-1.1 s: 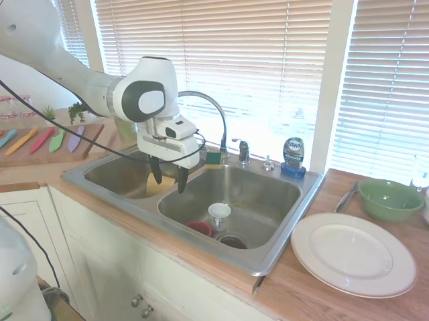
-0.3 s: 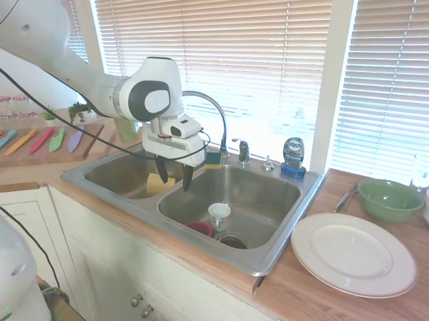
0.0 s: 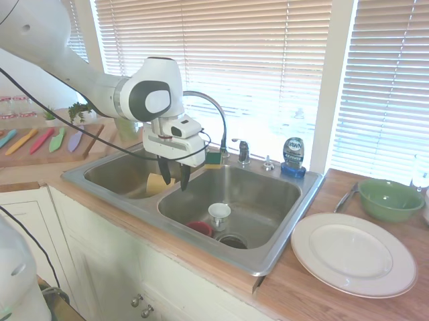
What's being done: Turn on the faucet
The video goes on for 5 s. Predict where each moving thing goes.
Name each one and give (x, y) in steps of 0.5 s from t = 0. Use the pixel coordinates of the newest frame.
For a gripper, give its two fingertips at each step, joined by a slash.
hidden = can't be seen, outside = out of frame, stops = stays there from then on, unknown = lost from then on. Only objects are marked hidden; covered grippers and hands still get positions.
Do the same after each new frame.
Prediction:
gripper: (187, 190)/(169, 183) (182, 189)/(174, 186) (191, 181)/(190, 180) (212, 166)/(212, 166) (221, 162)/(221, 162) (232, 147)/(232, 147) (237, 138)/(237, 138) (240, 130)/(240, 130) (235, 149)/(235, 149) (221, 165)/(221, 165) (190, 184)/(190, 184)

